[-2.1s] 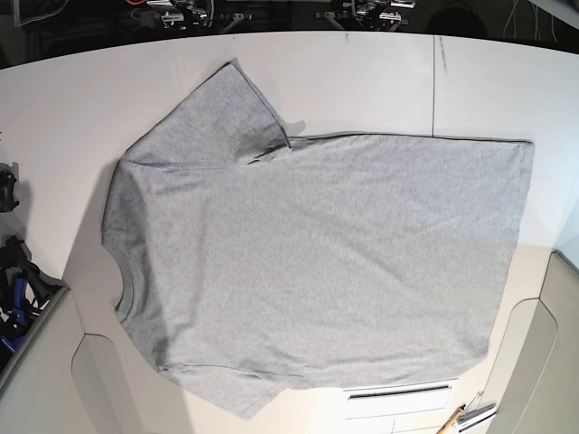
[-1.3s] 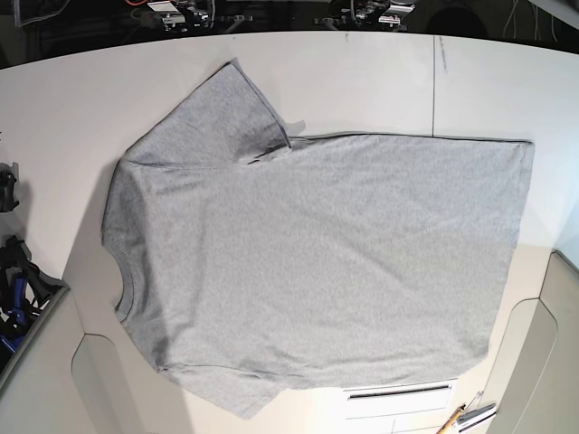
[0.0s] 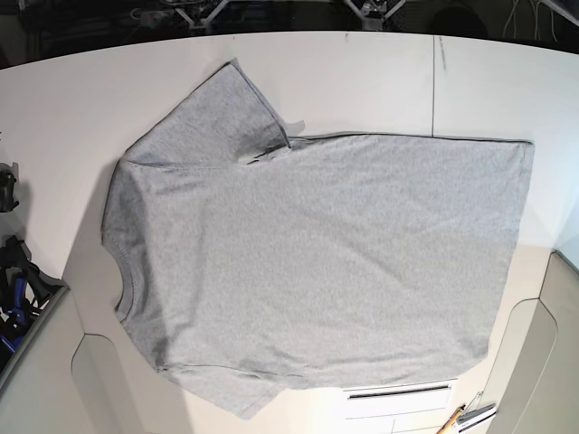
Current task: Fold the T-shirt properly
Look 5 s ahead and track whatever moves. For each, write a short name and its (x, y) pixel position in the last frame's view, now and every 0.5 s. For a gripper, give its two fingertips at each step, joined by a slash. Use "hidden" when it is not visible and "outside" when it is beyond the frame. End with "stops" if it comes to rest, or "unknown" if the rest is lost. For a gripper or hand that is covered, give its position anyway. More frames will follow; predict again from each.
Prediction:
robot's left gripper: (351, 10)/(350, 10) outside outside (434, 7)/(433, 6) (475, 43)/(474, 43) (475, 62)/(475, 62) (476, 68)/(476, 68) (475, 70)/(475, 69) (475, 69)/(474, 69) (475, 73)/(474, 72) (483, 110)/(471, 105)
robot's right gripper: (217, 4)/(216, 4) outside outside (87, 48)/(86, 48) (77, 142)/(77, 142) (70, 146)/(67, 141) (77, 150)/(60, 135) (119, 157)/(108, 142) (126, 171)/(115, 156) (130, 173)/(125, 166) (129, 168)/(129, 166)

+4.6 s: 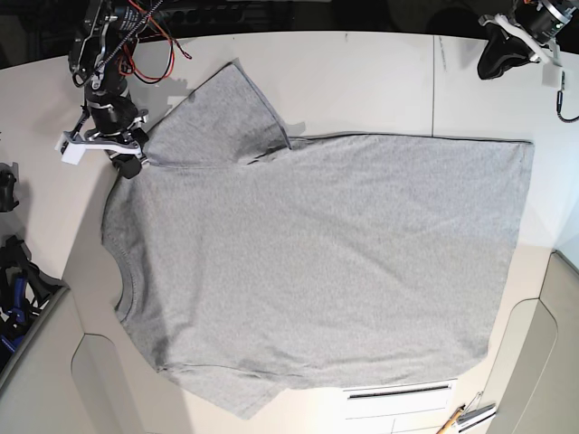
grey T-shirt: (304, 252) (304, 252) (304, 252) (304, 252) (304, 252) (304, 252) (305, 249) (306, 235) (306, 201) (306, 189) (306, 185)
robot's left gripper: (476, 75)/(473, 74) (487, 122)/(475, 119) (528, 168)/(515, 171) (553, 165)/(542, 175) (537, 156)/(528, 165) (511, 156)/(502, 163) (513, 152)/(511, 153) (526, 145)/(524, 145) (541, 101)/(540, 102) (546, 68)/(545, 69) (543, 126)/(542, 126)
robot's right gripper: (129, 168)/(128, 167) (129, 168)/(129, 166) (130, 167)/(129, 166) (130, 167)/(129, 166) (130, 167)/(129, 166) (129, 167)/(129, 166) (132, 165)/(132, 164) (113, 153)/(111, 152) (92, 113)/(90, 112) (102, 63)/(101, 63) (102, 120)/(100, 119)

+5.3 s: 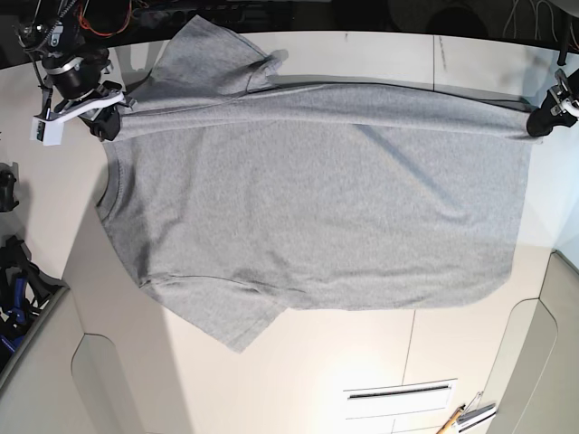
grey T-shirt: (306, 191) (306, 200) (306, 200) (306, 201) (306, 204) stops
robot's left gripper: (533, 134)/(532, 135) (537, 145)/(536, 146) (538, 146)/(536, 146) (540, 150)/(538, 150) (541, 155)/(540, 155) stops
robot's right gripper: (102, 138)/(100, 137) (112, 167)/(110, 166) (128, 176)/(126, 175) (127, 174)/(124, 173) (118, 188)/(115, 187) (128, 192)/(102, 187) (102, 163)/(74, 158) (171, 78)/(148, 73) (186, 86)/(166, 79) (239, 73)/(218, 70) (237, 91)/(236, 91)

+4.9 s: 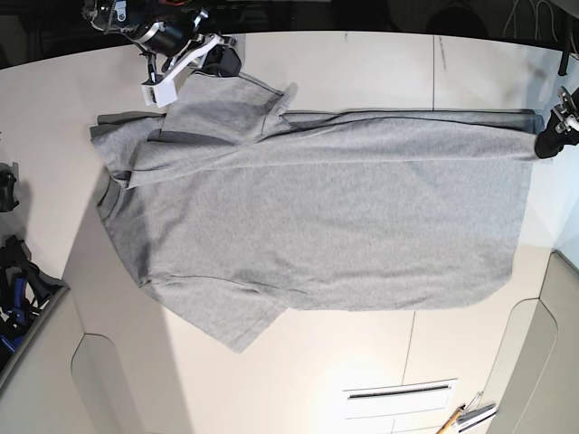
grey T-shirt: (306, 205) (309, 212) (310, 212) (310, 212) (310, 212) (310, 212) (310, 212) (310, 212) (311, 211) (316, 205) (319, 200)
robot's left gripper: (545, 155)/(538, 157) (545, 155)/(538, 157) (544, 155)/(538, 157) (544, 155)/(538, 157) (546, 155)/(539, 157) (563, 161)/(552, 166) (553, 178)/(552, 177) (495, 147)/(494, 147) (498, 142)/(497, 141) (496, 121)/(495, 121) (503, 116)/(502, 115)
robot's right gripper: (231, 76)/(231, 76) (230, 180)/(229, 180) (214, 251)/(214, 251) (218, 261)/(198, 263) (189, 244)/(189, 244) (128, 222)/(128, 222) (122, 187)/(122, 187) (106, 189)/(105, 189) (102, 137)/(102, 137) (110, 103)/(110, 103) (107, 154)/(107, 154)

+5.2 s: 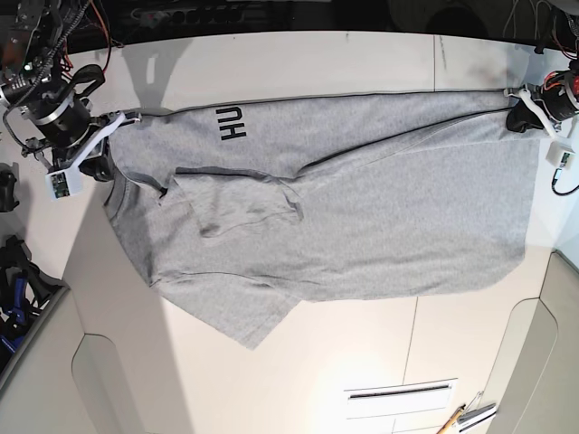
grey T-shirt: (319, 200) (319, 199) (310, 182) (308, 171) (308, 163) (316, 156) (321, 152) stops
robot's left gripper: (503, 116)/(502, 116) (503, 116)/(502, 116) (503, 111)/(502, 111) (498, 86)/(498, 86) (496, 75)/(495, 74) (514, 77)/(513, 77) (543, 118)/(532, 115) (547, 146)/(535, 144) (547, 147)/(535, 144) (548, 149)/(536, 146) (556, 201)/(544, 202)
robot's right gripper: (101, 177)/(101, 177) (105, 123)/(105, 123) (99, 88)/(98, 88) (89, 80)/(88, 80) (88, 80)/(88, 80) (86, 90)/(85, 90) (72, 149)/(71, 149) (86, 232)/(58, 231) (120, 232)/(103, 224) (142, 219)/(141, 219) (142, 219)/(141, 219)

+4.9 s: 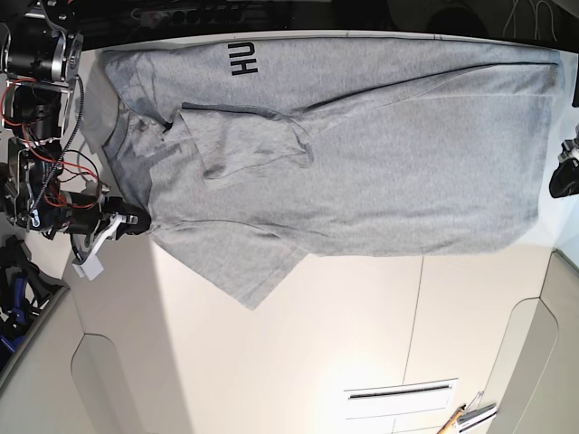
grey T-shirt: (322, 151) (322, 151) (321, 151) (321, 151) (321, 151) (323, 151) (324, 152) (325, 142) (325, 128) (325, 115) (322, 105)
robot's left gripper: (560, 193)/(547, 192) (549, 238)/(536, 247) (524, 227)/(514, 238) (525, 233)/(516, 244) (512, 236)/(505, 244) (516, 246)/(515, 247) (517, 253)/(516, 254) (530, 263)/(529, 264) (530, 213)/(529, 214) (533, 189)/(532, 189) (532, 183)/(531, 183)
robot's right gripper: (142, 219)/(141, 219) (142, 219)/(141, 219) (142, 219)/(141, 219) (142, 219)/(141, 219) (143, 219)/(142, 219) (143, 220)/(142, 220) (142, 238)/(141, 238) (132, 200)/(131, 200) (108, 168)/(107, 168) (110, 127)/(109, 127) (110, 101)/(109, 101)

